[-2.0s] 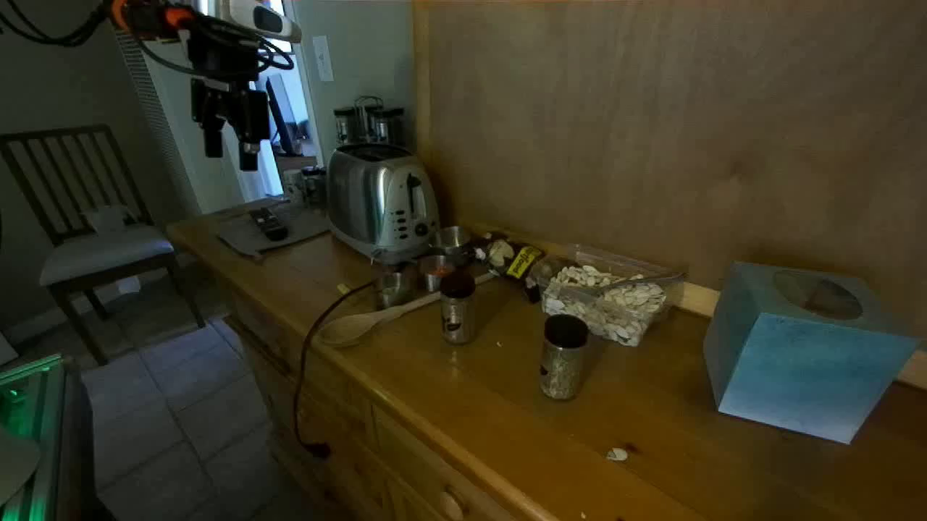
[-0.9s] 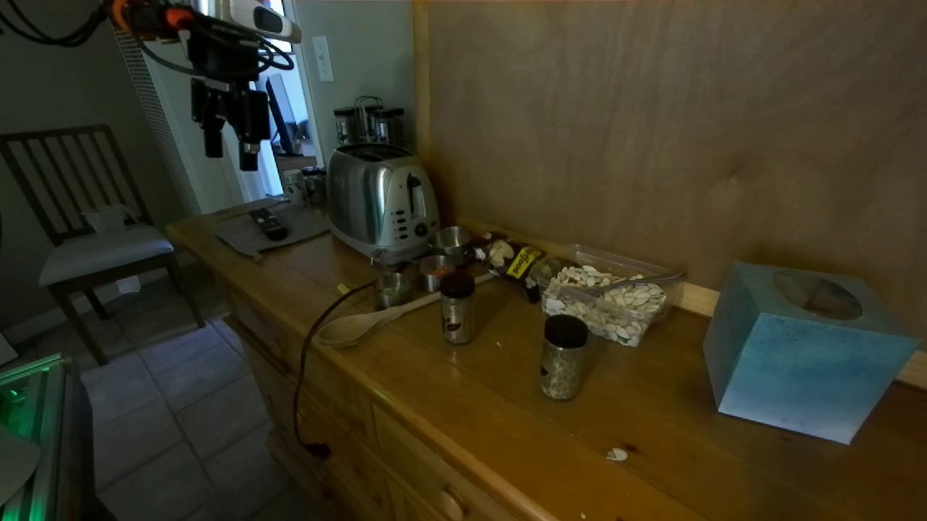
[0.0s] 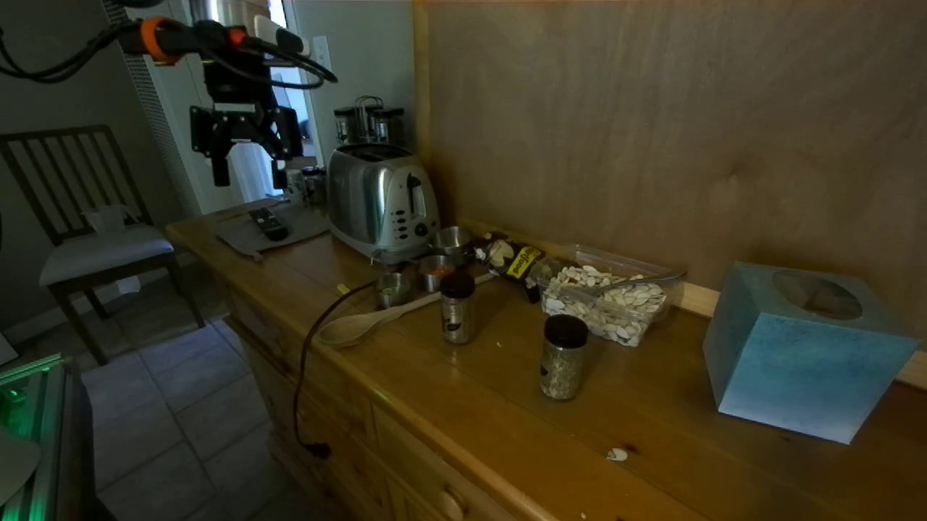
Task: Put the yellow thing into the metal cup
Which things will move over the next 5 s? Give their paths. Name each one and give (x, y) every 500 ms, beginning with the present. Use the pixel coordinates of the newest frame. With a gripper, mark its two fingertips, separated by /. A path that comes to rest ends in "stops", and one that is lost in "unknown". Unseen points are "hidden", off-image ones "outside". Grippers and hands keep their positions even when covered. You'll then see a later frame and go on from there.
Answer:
gripper: (281, 189)/(228, 187) (337, 225)/(277, 231) (361, 243)/(305, 255) (360, 244)/(304, 255) (359, 251)/(305, 265) (359, 256)/(314, 271) (358, 270)/(330, 280) (357, 278)/(329, 288) (350, 285)/(334, 290) stops

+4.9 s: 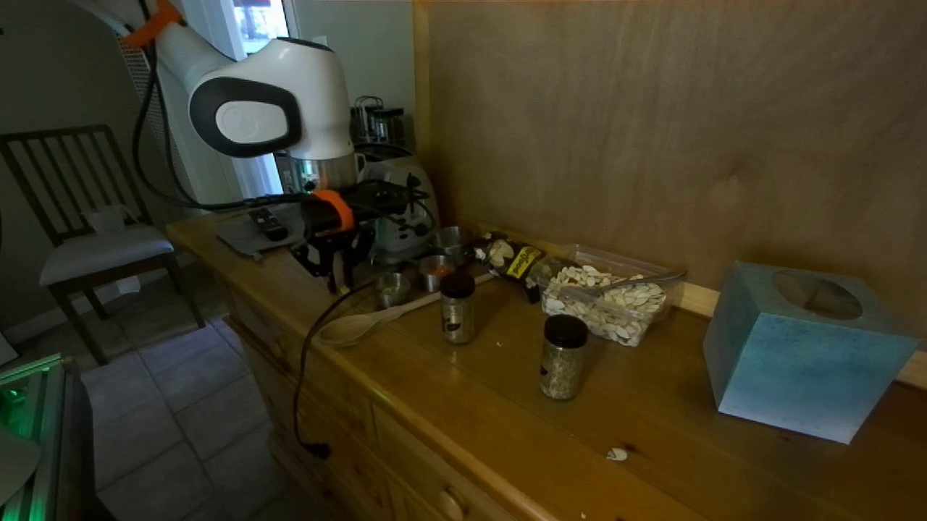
small yellow piece: (343, 289) (343, 289) (344, 289) (346, 286) (347, 275) (357, 248) (367, 232) (377, 217) (405, 208) (425, 221) (438, 227)
gripper: (350, 286)/(334, 292) (348, 287)/(338, 291) (346, 288)/(341, 289) (348, 288)/(344, 289) (350, 279)/(346, 281) (360, 246)/(357, 248) (369, 230)/(366, 232) (377, 219)/(374, 222) (404, 205)/(402, 207) (424, 222)/(422, 224) (430, 225)/(429, 228)

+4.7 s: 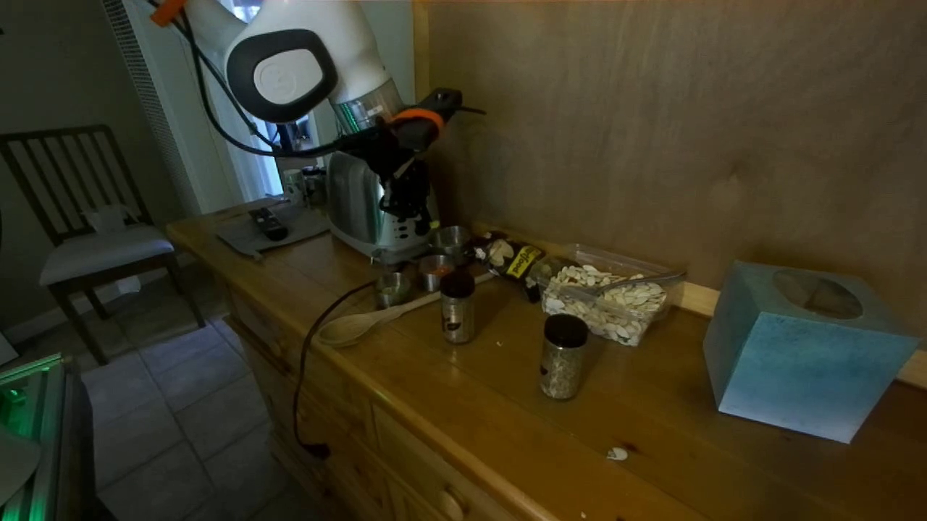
small yellow piece: (432, 226) (442, 228) (450, 231) (450, 234) (447, 238) (445, 239) (443, 236) (442, 237) stops
gripper: (428, 227)/(426, 229) (435, 223)/(433, 225) (446, 231)/(445, 233) (447, 232)/(445, 235) (449, 232)/(443, 241) (460, 215)/(441, 242) (461, 204)/(437, 238) (459, 205)/(433, 238) (463, 212)/(436, 244) stops

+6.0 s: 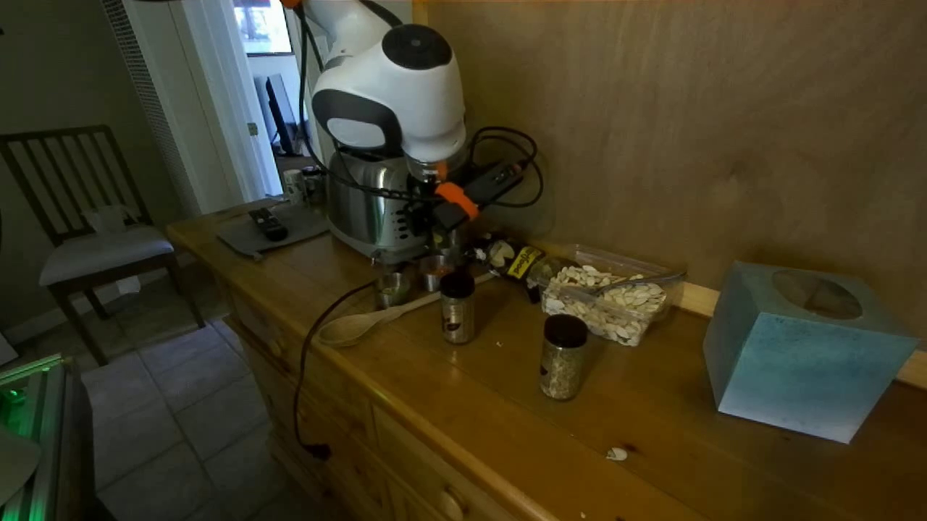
gripper: (467, 211)/(431, 237) (470, 211)/(433, 237) (468, 215)/(430, 240) (468, 219)/(428, 242) (465, 213)/(425, 236) (469, 218)/(431, 240) (471, 220)/(433, 242) (472, 224)/(432, 245) (478, 223)/(436, 244) (481, 211)/(431, 226) (489, 168)/(428, 182)

